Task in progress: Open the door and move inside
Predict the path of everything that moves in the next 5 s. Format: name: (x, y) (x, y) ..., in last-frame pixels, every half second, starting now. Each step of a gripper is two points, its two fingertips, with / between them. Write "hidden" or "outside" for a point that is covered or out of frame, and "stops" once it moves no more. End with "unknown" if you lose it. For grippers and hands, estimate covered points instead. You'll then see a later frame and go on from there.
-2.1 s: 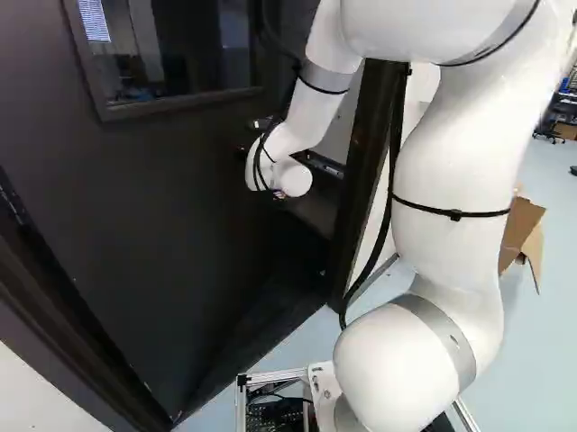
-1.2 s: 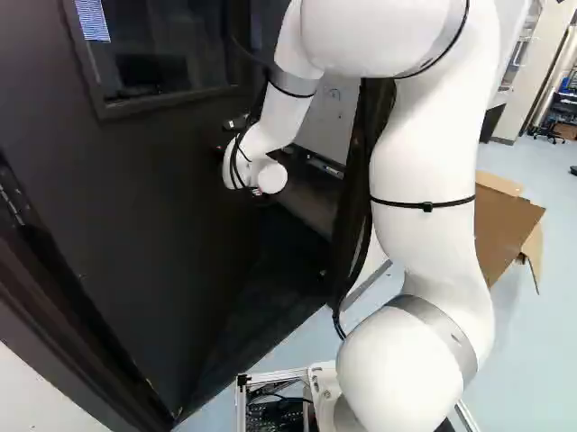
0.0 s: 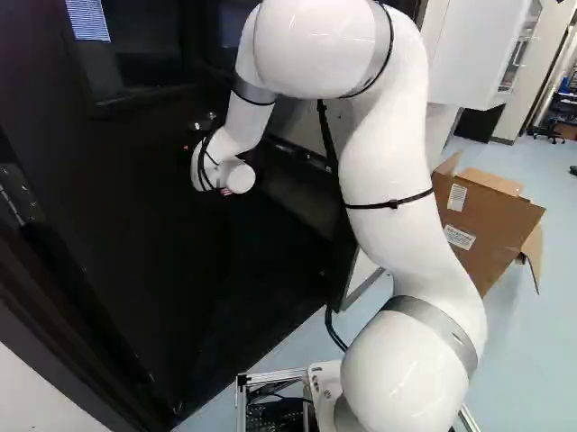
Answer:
dark door with window: (131, 167) (120, 169) (109, 171) (98, 174) (84, 178) (69, 184) (55, 190) (43, 196) (39, 200) stops
robot's right gripper: (186, 147)/(221, 144) (172, 148)/(208, 144) (157, 149)/(194, 144) (140, 152)/(179, 146) (121, 156)/(163, 149) (101, 160)/(146, 152) (81, 165)/(129, 155) (80, 165)/(128, 155) (80, 165)/(128, 155) (80, 165)/(128, 155) (87, 169)/(135, 158)

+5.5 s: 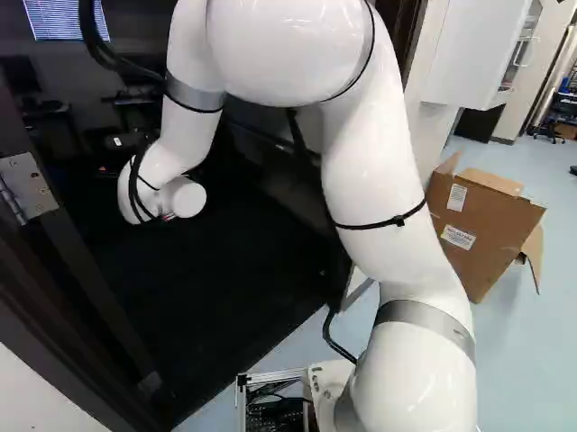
robot's right gripper: (104, 168)/(151, 158) (121, 168)/(167, 158) (137, 168)/(182, 159) (154, 169)/(197, 160) (170, 170)/(213, 161) (183, 171)/(225, 161) (193, 172)/(234, 161) (210, 172)/(251, 161) (227, 171)/(267, 161) (244, 169)/(284, 161) (260, 165)/(299, 159)

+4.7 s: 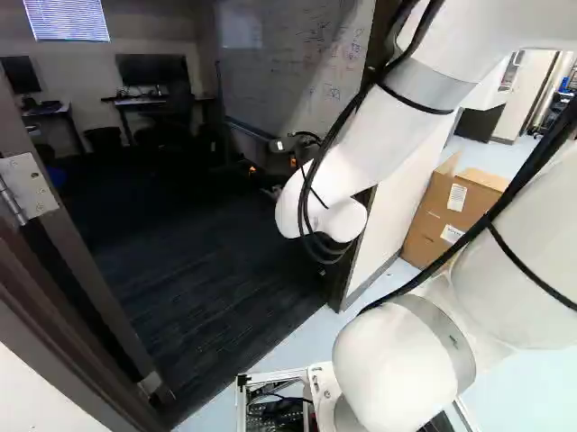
dark door with window: (38, 201) (38, 201) (38, 201) (38, 201) (44, 199) (73, 190) (130, 177) (147, 175) (149, 176) (130, 183) (107, 193)
robot's right gripper: (251, 167)/(290, 161) (267, 163)/(305, 159) (281, 161)/(319, 158) (289, 161)/(327, 158) stops

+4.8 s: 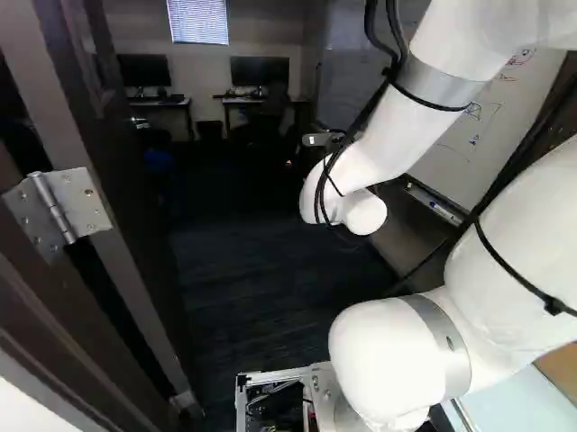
dark door with window: (119, 186) (89, 203) (68, 223) (57, 243) (46, 269) (36, 308) (33, 355) (19, 401) hidden hidden hidden

